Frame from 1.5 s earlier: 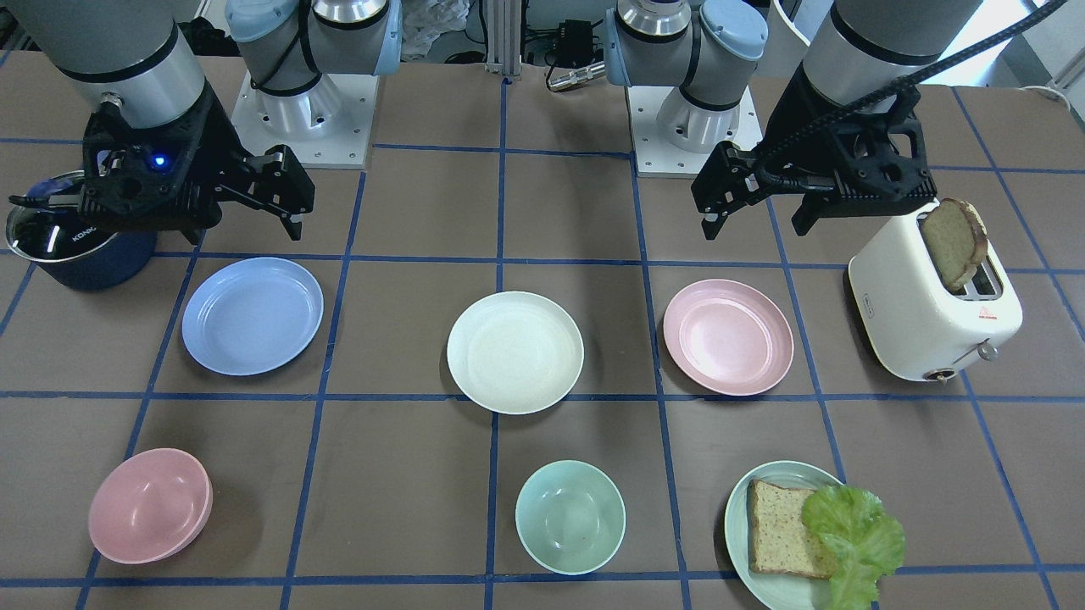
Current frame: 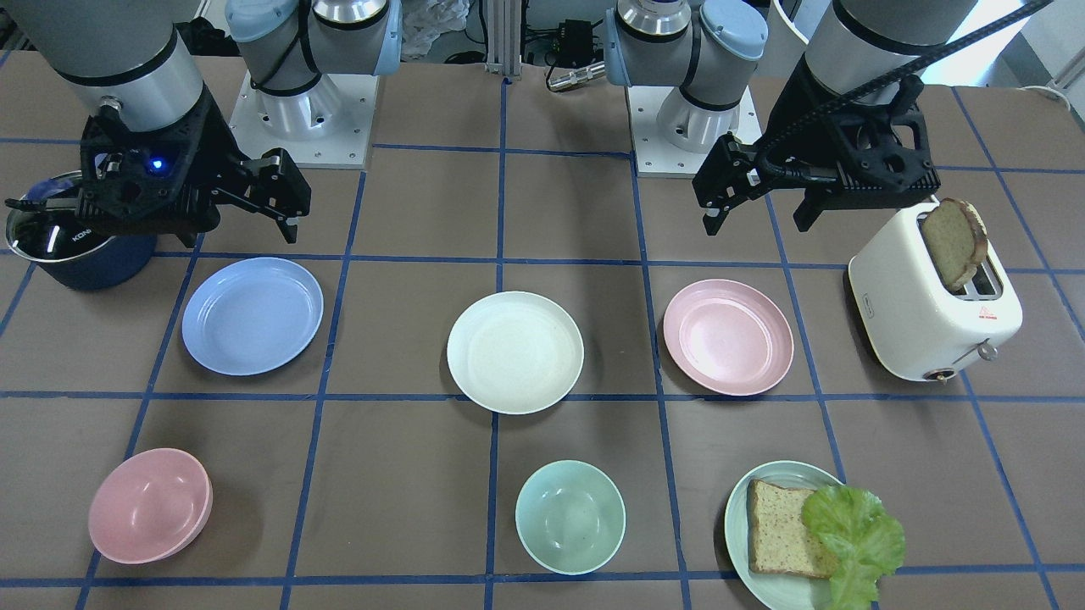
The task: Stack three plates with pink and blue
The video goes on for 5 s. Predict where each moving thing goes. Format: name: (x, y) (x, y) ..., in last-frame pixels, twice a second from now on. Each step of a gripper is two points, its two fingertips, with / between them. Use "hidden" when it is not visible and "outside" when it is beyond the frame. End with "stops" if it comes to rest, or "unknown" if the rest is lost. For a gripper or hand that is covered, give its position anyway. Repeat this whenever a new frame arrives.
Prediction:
robot's left gripper: (795, 224)/(712, 229) (795, 224)/(712, 228) (796, 225)/(712, 229) (783, 234)/(703, 238) (739, 263)/(671, 268) (713, 294)/(655, 301) (706, 320)/(653, 327) (694, 327)/(647, 333) (678, 333)/(656, 335) (669, 333)/(664, 334) (651, 329)/(648, 329)
robot's right gripper: (286, 239)/(195, 242) (260, 245)/(167, 249) (196, 267)/(111, 271) (174, 283)/(102, 285) (192, 286)/(123, 292) (209, 285)/(146, 292) (207, 304)/(151, 310) (207, 320)/(158, 325) (203, 325)/(164, 330) (198, 328)/(170, 332) (196, 330)/(177, 332)

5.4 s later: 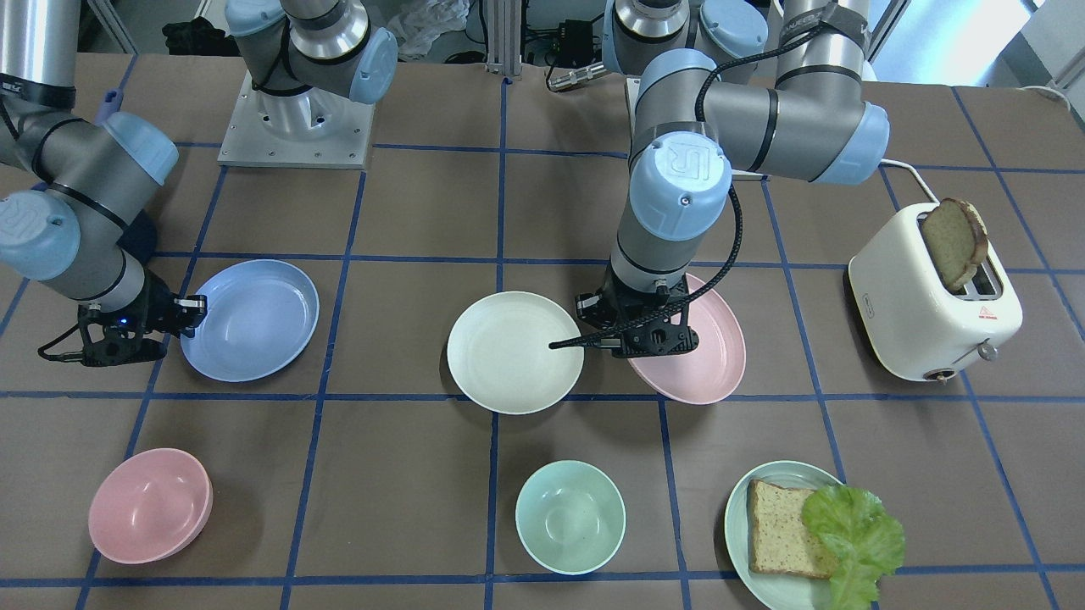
pink plate: (685, 339) (630, 338) (575, 338) (519, 337) (515, 343) stops
blue plate: (249, 320) (243, 324) (237, 328) (231, 332) (235, 329) (239, 325) (297, 330) (357, 335) (413, 337) (462, 337) (490, 340)
robot's left gripper: (618, 333)/(615, 333) (513, 335)/(510, 336) (463, 333)/(459, 333) (452, 335)/(449, 335) (463, 333)/(435, 335) (525, 303)/(453, 312) (630, 244)/(551, 255) (723, 219)/(644, 228) (803, 217)/(725, 225) (810, 221)/(732, 229) (794, 222)/(717, 229)
robot's right gripper: (193, 331)/(183, 332) (189, 332)/(184, 333) (168, 334)/(164, 334) (161, 332)/(157, 333) (155, 325)/(152, 326) (163, 323)/(160, 324) (215, 323)/(212, 323) (282, 321)/(278, 321) (343, 316)/(340, 315) (396, 315)/(393, 315) (433, 317)/(430, 316)

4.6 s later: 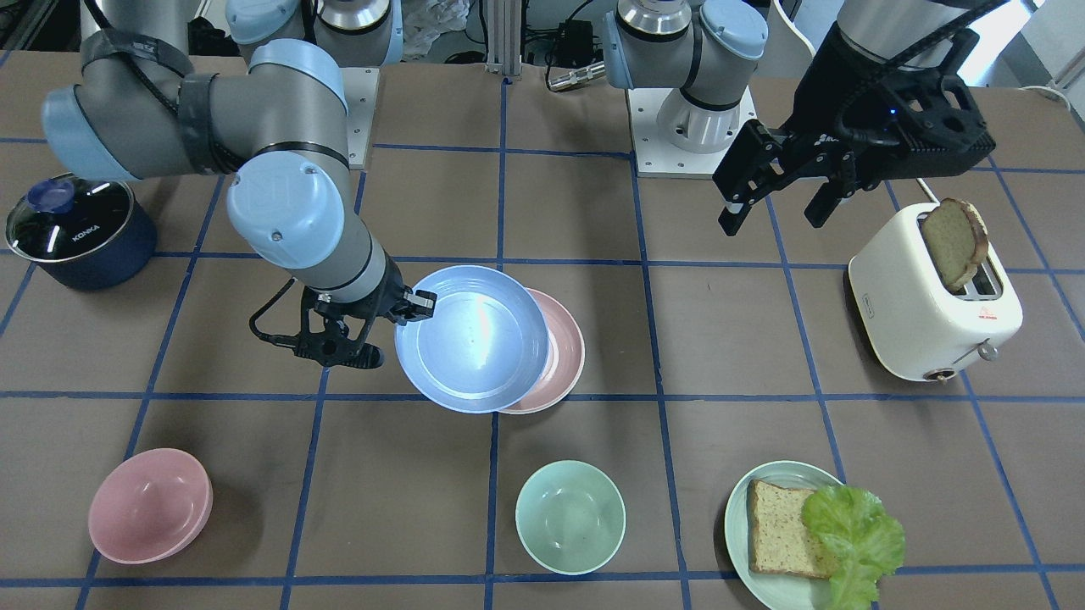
blue plate: (473, 337) (495, 340) (513, 342) (520, 340) (527, 339) (522, 343) stops
robot's right gripper: (407, 316)/(404, 316) (437, 317)/(434, 317) (451, 322)/(449, 322) (459, 322)/(456, 321) (465, 318)/(462, 317) (463, 315)/(460, 315) (474, 324)/(448, 320) (478, 335)/(435, 328) (458, 335)/(408, 330) (395, 302)/(339, 301) (340, 254)/(281, 255)

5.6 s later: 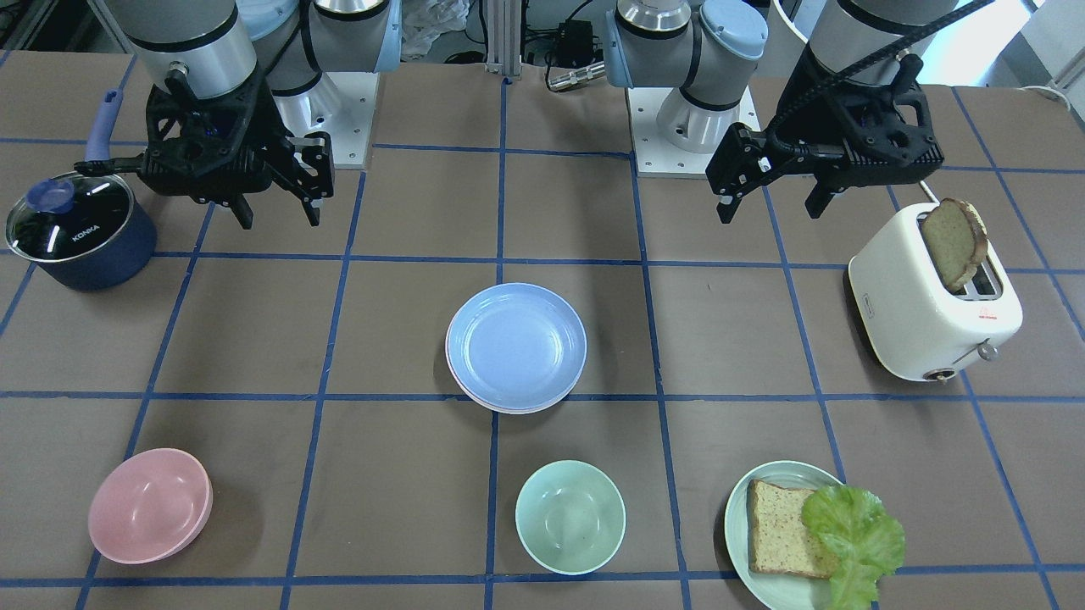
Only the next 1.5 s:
robot's right gripper: (315, 221)/(254, 224) (316, 211)/(253, 217) (328, 204)/(244, 212) (329, 204)/(243, 212)

